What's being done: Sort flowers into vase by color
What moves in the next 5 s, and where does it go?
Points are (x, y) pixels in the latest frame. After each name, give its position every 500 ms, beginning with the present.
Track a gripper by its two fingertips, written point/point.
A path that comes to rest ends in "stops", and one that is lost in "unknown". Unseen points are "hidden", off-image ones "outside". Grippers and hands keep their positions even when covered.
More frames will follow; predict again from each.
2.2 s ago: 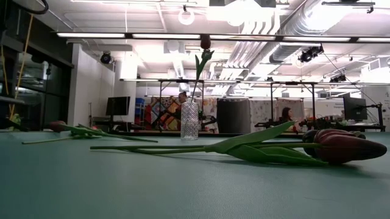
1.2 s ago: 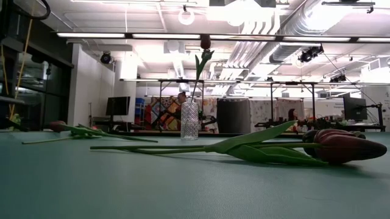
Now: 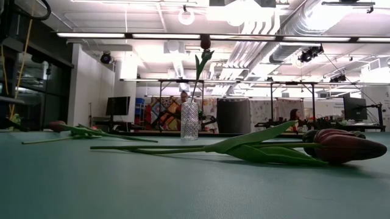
robot's left gripper: outside outside outside outside outside outside outside outside (171, 30)/(174, 16) (162, 71)/(167, 61) (155, 89)/(156, 75)
robot's right gripper: outside outside outside outside outside outside outside outside outside (278, 36)/(278, 36) (322, 111)/(322, 111)

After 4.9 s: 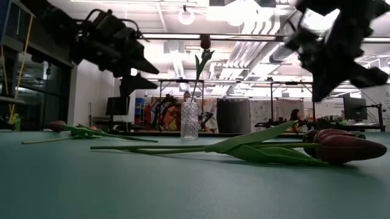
dark purple tulip: (274, 145) (274, 145) (274, 145) (274, 145) (296, 111) hidden hidden hidden hidden hidden hidden
robot's left gripper: (158, 87)/(158, 73) (152, 93)/(153, 79) (152, 93)/(154, 79) (152, 93)/(155, 78) (152, 93)/(155, 78) (152, 94)/(156, 78) (155, 91)/(160, 76) (157, 88)/(162, 73) stops
robot's right gripper: (315, 100)/(315, 100) (333, 131)/(333, 131) (321, 129)/(349, 137) (320, 143)/(340, 148) (307, 114)/(307, 114) outside outside outside outside outside outside

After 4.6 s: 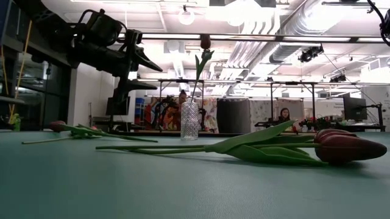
robot's left gripper: (158, 88)/(162, 72) (158, 88)/(162, 72) (158, 87)/(162, 72) (158, 85)/(161, 69) (158, 84)/(160, 68) (160, 80)/(162, 63) (176, 67)/(175, 52) (229, 86)/(219, 76) (228, 138)/(221, 138) (239, 145)/(238, 146) (252, 47)/(252, 47)
robot's right gripper: outside outside outside outside/(382, 72) outside (341, 8)/(337, 43) (289, 17)/(284, 48) outside/(289, 9) outside/(293, 14) outside/(285, 25) outside

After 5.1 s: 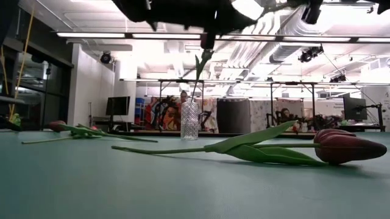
robot's left gripper: (258, 19)/(258, 19) outside outside outside outside outside outside outside outside (240, 6)/outside (225, 13)/outside
robot's right gripper: outside outside outside outside/(267, 3) outside outside/(268, 3) outside outside outside outside outside

